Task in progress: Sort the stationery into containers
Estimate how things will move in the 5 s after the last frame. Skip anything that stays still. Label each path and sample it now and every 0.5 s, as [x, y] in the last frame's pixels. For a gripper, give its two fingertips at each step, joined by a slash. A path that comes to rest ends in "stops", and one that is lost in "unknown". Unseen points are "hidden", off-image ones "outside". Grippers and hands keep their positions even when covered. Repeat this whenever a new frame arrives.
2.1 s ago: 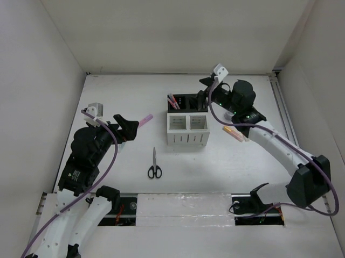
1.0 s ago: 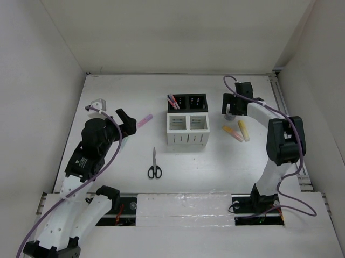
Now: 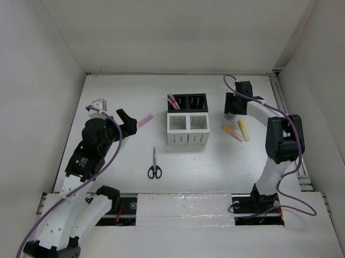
small clear round jar: [230, 113] hidden hidden hidden hidden hidden hidden [178, 128] stops
robot's right gripper: [226, 112]/[238, 112] [215, 98]/[228, 97] [181, 110]/[193, 105] [174, 120]/[185, 114] [174, 122]/[185, 116] [173, 125]/[184, 119] [173, 125]/[185, 118] [172, 122]/[188, 113] [234, 102]/[252, 104] [240, 121]/[253, 125] [239, 125]/[252, 129]

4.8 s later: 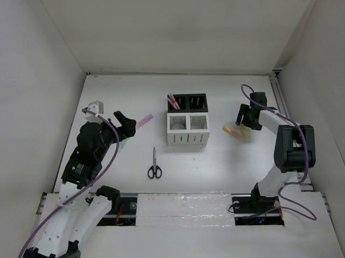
yellow highlighter: [244, 131] [244, 131] [243, 128] [225, 92] [198, 89] [197, 94] [195, 100] [194, 104] stops
orange highlighter: [233, 133] [233, 133] [224, 133] stops
robot's right gripper: [239, 124]/[252, 128] [239, 127]/[249, 129] [242, 124]/[246, 125] [225, 88]/[229, 87] [196, 87]/[198, 85] [193, 91]/[195, 89] [193, 95]/[202, 85] [235, 88]/[250, 101] [231, 116]/[240, 131] [227, 124]/[233, 136] [228, 130]/[231, 134]

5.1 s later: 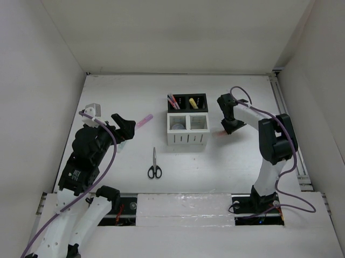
orange highlighter: [224, 132] [235, 124] [231, 79] [199, 86] [197, 92] [197, 97] [197, 104] hidden [197, 103] stops
robot's left gripper: [115, 126]/[134, 121] [114, 126]/[134, 121] [115, 126]/[134, 120] [115, 126]/[134, 120] [115, 126]/[135, 121] [115, 126]/[135, 121] [115, 126]/[135, 121] [114, 127]/[134, 120] [109, 134]/[127, 125] [112, 141]/[129, 134] [123, 143]/[129, 140]
robot's right gripper: [228, 130]/[230, 134] [236, 123]/[239, 126] [232, 71]/[237, 72] [194, 84]/[197, 81] [192, 87]/[194, 83] [194, 92]/[196, 89] [190, 104]/[200, 94] [180, 87]/[200, 78] [197, 100]/[217, 92] [193, 109]/[210, 97] [198, 109]/[214, 97]

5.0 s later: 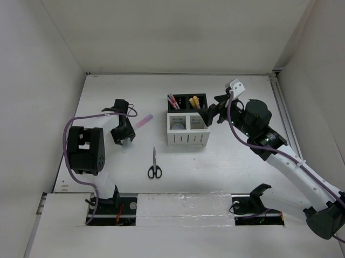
green highlighter: [125, 142] [126, 141] [124, 138] [130, 119] [133, 121] [133, 121] [134, 122] [145, 111] [189, 92] [200, 94] [201, 101]
robot's left gripper: [122, 144]/[130, 140] [124, 142]/[128, 141] [120, 133]/[124, 131] [131, 119]/[134, 119] [133, 120]/[137, 120] [133, 120]/[136, 120] [133, 122]/[137, 122] [125, 121]/[143, 122] [123, 121]/[142, 120] stops
robot's right gripper: [198, 109]/[214, 97] [199, 109]/[215, 97] [199, 108]/[215, 97] [155, 105]/[166, 95] [131, 113]/[142, 107] [127, 114]/[137, 108] [127, 114]/[130, 113] [131, 106]/[134, 104] [194, 82]/[197, 80] [195, 89]/[197, 86] [193, 98]/[202, 87]

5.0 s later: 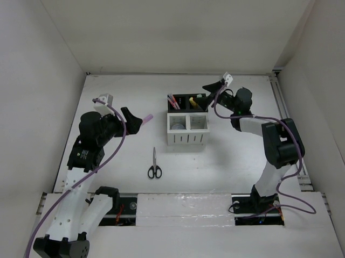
pink-purple highlighter: [143, 122] [143, 122] [143, 122] [142, 120] [140, 119] [136, 117] hidden [150, 114] [151, 114] [152, 113] [199, 87]
robot's left gripper: [123, 121]/[141, 119] [122, 118]/[140, 112] [128, 119]/[146, 116] [129, 123]/[145, 122] [130, 121]/[142, 120] [135, 120]/[137, 119] [142, 108]/[146, 108] [148, 121]/[151, 122] [149, 121]/[153, 122] [137, 117]/[157, 122] [135, 117]/[156, 122]
robot's right gripper: [193, 98]/[202, 87] [200, 94]/[211, 75] [193, 119]/[200, 98] [193, 123]/[201, 101] [194, 124]/[201, 102] [194, 124]/[202, 102] [195, 110]/[205, 96] [170, 100]/[177, 90] [144, 104]/[151, 99] [145, 103]/[147, 102] [192, 79]/[194, 76]

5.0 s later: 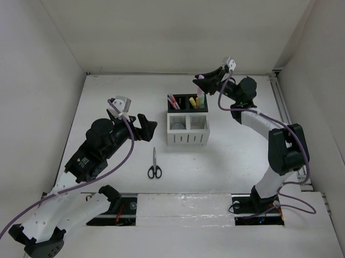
pink-purple highlighter: [201, 87] [198, 96] [197, 101] [196, 103] stops
black-handled scissors: [155, 164] [155, 164] [155, 164] [155, 164] [155, 164] [155, 164] [155, 164] [155, 164] [153, 164] [153, 159] [158, 150]
robot's left gripper: [135, 117]/[156, 122] [138, 118]/[158, 124] [140, 118]/[160, 125] [138, 118]/[159, 122] [143, 143]/[162, 137] [138, 172]/[156, 164] [135, 180]/[153, 171] [137, 178]/[149, 172] [141, 175]/[147, 173] [143, 174]/[144, 174] [151, 159]/[152, 159]
robot's right gripper: [193, 80]/[195, 77] [191, 90]/[192, 87] [190, 95]/[191, 90] [193, 100]/[199, 85] [208, 99]/[224, 82] [198, 115]/[211, 102] [197, 120]/[210, 106] [200, 121]/[213, 107] [205, 122]/[218, 106] [208, 122]/[221, 106] [195, 125]/[205, 110]

